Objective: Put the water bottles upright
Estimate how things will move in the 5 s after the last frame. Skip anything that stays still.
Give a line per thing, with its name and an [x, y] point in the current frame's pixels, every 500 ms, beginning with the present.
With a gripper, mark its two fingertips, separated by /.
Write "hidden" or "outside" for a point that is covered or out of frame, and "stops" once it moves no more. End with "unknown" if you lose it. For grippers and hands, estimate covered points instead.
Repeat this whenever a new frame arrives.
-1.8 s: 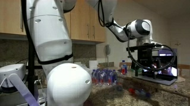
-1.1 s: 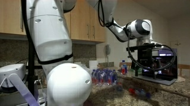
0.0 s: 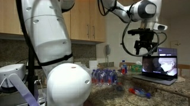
gripper: [148, 58]/[138, 55] [150, 51]/[140, 48] [147, 53]/[137, 51] [142, 64]/[135, 61] [139, 74]/[131, 71] [138, 74]/[131, 70] [135, 83]/[132, 76] [135, 83]/[136, 77] [134, 80]/[137, 74] [136, 83]/[139, 78] [139, 88]/[143, 84]

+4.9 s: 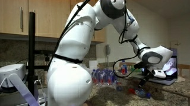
gripper: [139, 88]/[143, 84] [138, 89]/[142, 87] [142, 94]/[147, 91] [141, 96]/[147, 94] [144, 97]/[148, 96] [149, 98]/[151, 97] [150, 97]/[150, 97] [148, 95]/[149, 94] [144, 95]/[147, 92] [140, 92]/[145, 89] [134, 89]/[139, 87]

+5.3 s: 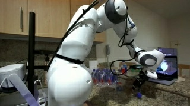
clear water bottle with blue cap: [137, 92] [137, 92] [137, 92] [137, 92] [137, 92] [137, 92] [136, 91] [136, 91] [135, 90] [134, 89] [132, 88]
gripper: [133, 89]/[138, 87] [129, 85]/[137, 84] [127, 84]/[135, 84] [129, 84]/[138, 86] [130, 85]/[141, 88] [138, 92]/[150, 95] [135, 91]/[146, 93] [135, 94]/[147, 95] [137, 94]/[145, 95] [139, 95]/[142, 95] [140, 95]/[141, 95]

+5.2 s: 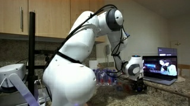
clear water bottle with blue cap: [132, 88] [129, 86] [127, 83] [125, 81] stops
gripper: [139, 93]/[140, 93] [134, 86]/[135, 85] [135, 80]/[136, 80] [125, 75]/[125, 75] [130, 71]/[130, 71] [122, 72]/[126, 71] [118, 71]/[126, 70] [113, 72]/[121, 71] [111, 73]/[119, 72] [113, 73]/[121, 73] [113, 74]/[121, 75]

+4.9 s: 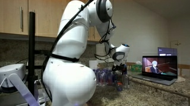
clear water bottle with blue cap: [119, 86] [119, 86] [120, 86] [120, 86] [120, 86] [120, 87] [120, 87] [119, 88] [118, 89] [116, 90] [114, 91]
gripper: [114, 74]/[122, 75] [110, 75]/[117, 76] [109, 76]/[117, 76] [112, 80]/[119, 79] [113, 82]/[120, 81] [113, 85]/[119, 84] [112, 86]/[119, 85] [112, 88]/[119, 88] [112, 90]/[120, 90] [110, 91]/[118, 91] [108, 93]/[116, 93]

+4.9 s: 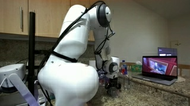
gripper: [108, 93]/[117, 93] [107, 92]/[116, 92] [109, 84]/[118, 84] [111, 82]/[119, 81] [106, 82]/[115, 82] [106, 84]/[114, 84] [106, 87]/[114, 88] [106, 88]/[114, 90] [106, 90]/[113, 91] [109, 91]/[111, 91] [109, 92]/[109, 92]

